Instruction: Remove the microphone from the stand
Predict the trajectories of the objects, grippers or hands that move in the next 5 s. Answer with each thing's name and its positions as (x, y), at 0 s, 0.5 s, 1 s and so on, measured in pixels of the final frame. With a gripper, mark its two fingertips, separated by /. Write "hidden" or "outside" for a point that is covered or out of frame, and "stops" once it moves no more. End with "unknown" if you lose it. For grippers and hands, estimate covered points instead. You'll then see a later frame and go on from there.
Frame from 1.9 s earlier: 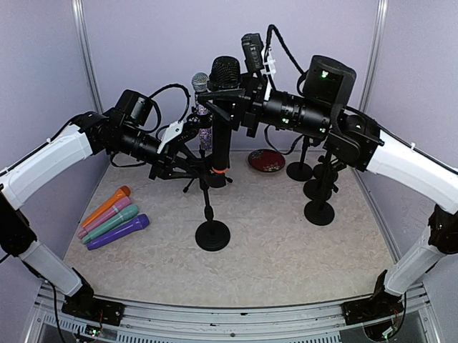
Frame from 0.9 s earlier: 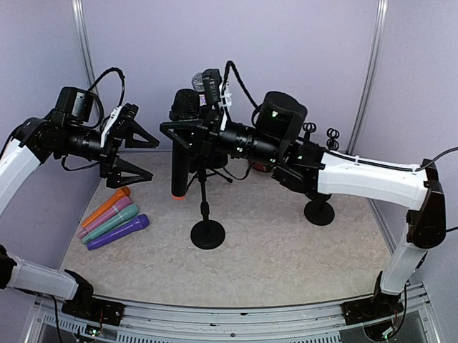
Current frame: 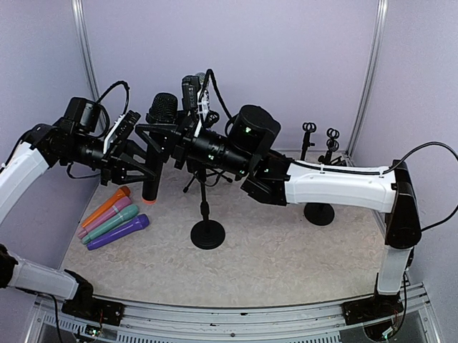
black microphone with orange end: (157, 146) (149, 169) (145, 218) (143, 233) stops
black round-base stand with wide clip: (206, 199) (206, 199) (206, 199) (206, 199) (206, 199) (205, 198) (205, 195) (211, 194) (216, 187) (217, 183) (217, 180)
robot's left gripper: (158, 167)/(155, 174) (144, 175)/(144, 182) (132, 229)/(134, 236) (130, 234)/(133, 242) (135, 210)/(142, 228) (127, 178)/(136, 208) (132, 184)/(134, 218) (138, 188)/(138, 213) (142, 186)/(141, 203) (140, 186)/(140, 187) (139, 184)/(139, 187)
robot's right gripper: (137, 128)/(147, 118) (188, 110)/(212, 95) (227, 118)/(254, 105) (241, 166)/(264, 153) (218, 214)/(237, 200) (200, 209)/(217, 198) (196, 204)/(209, 196) (202, 202)/(208, 198) (210, 193)/(216, 189) (210, 192)/(216, 188) (210, 189)/(217, 185)

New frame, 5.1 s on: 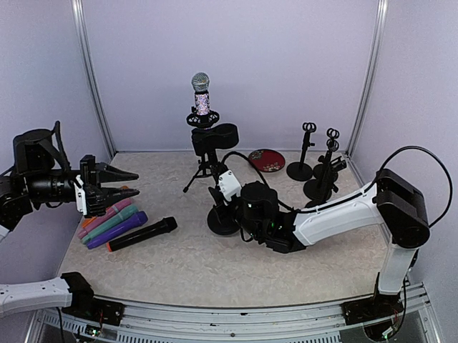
black round-base stand with wide clip: (218, 180) (209, 149) (203, 151) (199, 155) (195, 151) (190, 148) (187, 145) (192, 153) (198, 161) (259, 162) (282, 164)
robot's left gripper: (139, 177)/(139, 191) (156, 178)/(155, 217) (168, 196)/(163, 224) (172, 207)/(168, 221) (171, 203)/(170, 207) (169, 204)/(169, 209) (168, 199)/(168, 204) (166, 192)/(167, 197) (168, 195)/(168, 208) (165, 183)/(161, 220) (139, 169)/(143, 201)
robot's right gripper: (210, 189)/(217, 185) (195, 159)/(202, 157) (185, 160)/(192, 159) (182, 162)/(188, 162) (180, 155)/(185, 155) (175, 154)/(175, 151) (181, 138)/(200, 133) (168, 153)/(184, 149) (175, 162)/(181, 159) (256, 160)/(262, 158) (278, 164)/(284, 163)

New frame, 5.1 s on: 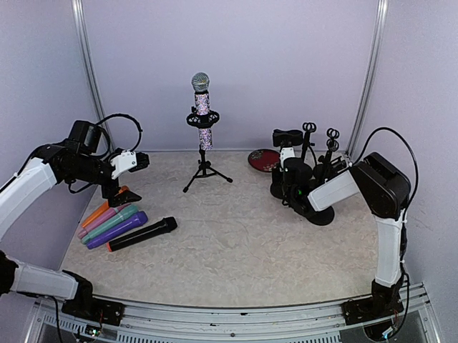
glittery microphone with silver head: (203, 111) (203, 111) (203, 111) (203, 111) (201, 111) (200, 111) (209, 121) (216, 127) (222, 131) (230, 130) (224, 128)
black tripod stand with ring mount: (205, 149) (205, 149) (205, 149) (205, 149) (204, 149) (203, 149) (209, 152) (223, 160) (236, 166) (240, 166) (235, 166)
robot's left gripper: (135, 168)/(140, 199) (125, 151)/(134, 175) (125, 149)/(137, 164) (124, 159)/(136, 175) (122, 158)/(134, 176) (120, 161)/(133, 179) (136, 161)/(149, 181) (168, 155)/(179, 178) (184, 140)/(194, 165) (208, 145)/(214, 166) (213, 125)/(218, 139)
robot's right gripper: (280, 162)/(286, 161) (271, 162)/(297, 162) (244, 171)/(269, 170) (210, 98)/(225, 108) (207, 118)/(217, 129) (209, 119)/(211, 123) (221, 131)/(222, 133) (235, 127)/(236, 130) (242, 139)/(242, 142) (246, 140)/(246, 142) (235, 135)/(236, 137)

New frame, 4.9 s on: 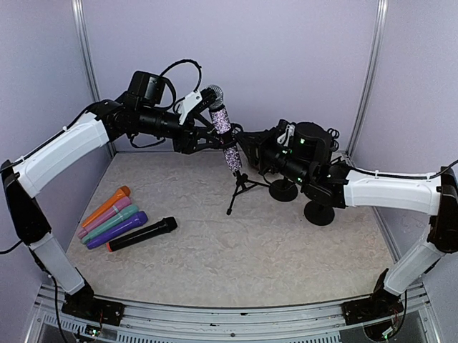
glittery microphone with silver head: (224, 128) (226, 131) (227, 133) (228, 134) (226, 124) (223, 115) (214, 110) (191, 115) (168, 120) (155, 134) (162, 167)
robot's left gripper: (214, 129)/(219, 143) (206, 118)/(213, 138) (213, 116)/(222, 137) (232, 119)/(235, 131) (228, 106)/(230, 112) (220, 88)/(219, 91) (215, 82)/(217, 91) (217, 82)/(220, 96) (151, 32)/(157, 42) (157, 140)/(162, 150) (175, 162)/(177, 174)
robot's right gripper: (237, 135)/(237, 137) (229, 140)/(229, 142) (238, 151)/(238, 153) (243, 147)/(244, 149) (245, 146)/(245, 148) (248, 137)/(248, 138) (244, 144)/(245, 146) (245, 145)/(246, 146) (255, 146)/(256, 148) (255, 145)/(257, 151) (261, 151)/(271, 167)

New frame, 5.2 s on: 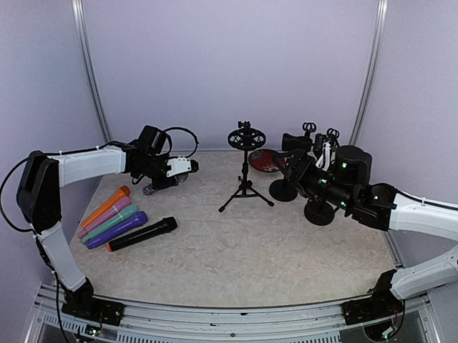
glittery microphone with silver head: (165, 183) (170, 192) (176, 184) (179, 178) (177, 176) (169, 186) (158, 204) (156, 207) stops
robot's left gripper: (175, 173)/(176, 184) (174, 183)/(176, 199) (175, 190)/(177, 206) (175, 140)/(182, 152) (180, 158)/(187, 168) (164, 172)/(170, 180) (158, 179)/(164, 188) (153, 191)/(160, 200) (151, 170)/(160, 182) (153, 171)/(162, 183) (156, 174)/(166, 187)
robot's right gripper: (273, 157)/(286, 171) (275, 188)/(289, 195) (247, 182)/(263, 187) (246, 186)/(261, 192) (254, 190)/(269, 196) (257, 187)/(271, 193) (254, 188)/(268, 194) (242, 180)/(257, 186) (237, 172)/(250, 178) (241, 173)/(254, 179) (240, 170)/(254, 176)

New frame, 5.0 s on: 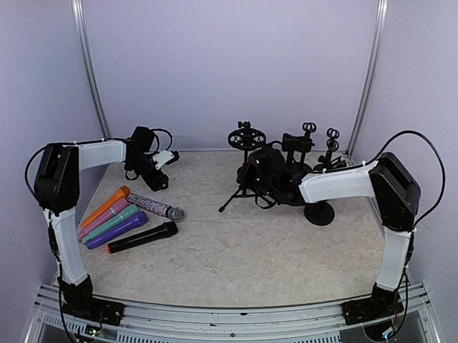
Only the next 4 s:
black tripod stand with ring mount: (246, 165) (246, 165) (241, 162) (241, 163) (240, 162) (239, 160) (238, 159) (236, 159) (241, 158)
robot's left gripper: (157, 175)/(166, 187) (144, 175)/(158, 189) (128, 172)/(145, 187) (126, 172)/(143, 187) (124, 172)/(141, 186) (121, 171)/(138, 185) stops
robot's right gripper: (240, 170)/(254, 176) (242, 167)/(253, 172) (246, 163)/(248, 164) (245, 171)/(252, 177) (234, 171)/(245, 177) (232, 163)/(242, 168) (231, 165)/(243, 171) (232, 160)/(242, 166) (240, 158)/(244, 160)

